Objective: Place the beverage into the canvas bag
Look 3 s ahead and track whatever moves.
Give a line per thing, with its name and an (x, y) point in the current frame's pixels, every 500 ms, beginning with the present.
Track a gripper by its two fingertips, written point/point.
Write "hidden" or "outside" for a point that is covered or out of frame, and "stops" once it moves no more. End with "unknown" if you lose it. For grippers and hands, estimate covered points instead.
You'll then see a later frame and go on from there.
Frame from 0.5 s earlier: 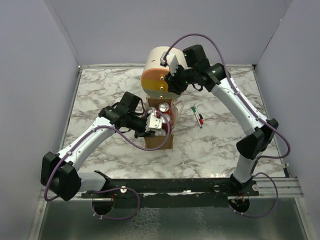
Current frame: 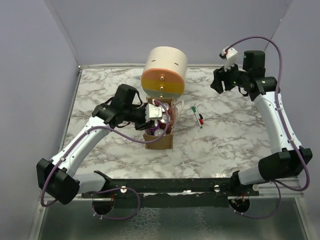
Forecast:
robot's left gripper: (155, 120)/(156, 126) (121, 87)/(136, 100) (93, 82)/(113, 87) (89, 79)/(110, 81) (88, 80)/(109, 81) (84, 81)/(106, 82) (86, 87)/(108, 89)
robot's right gripper: (210, 85)/(219, 79) (217, 88)/(232, 81) (215, 85)/(232, 78) (215, 78)/(233, 72) (215, 74)/(233, 70) (215, 83)/(233, 78) (222, 91)/(242, 83)

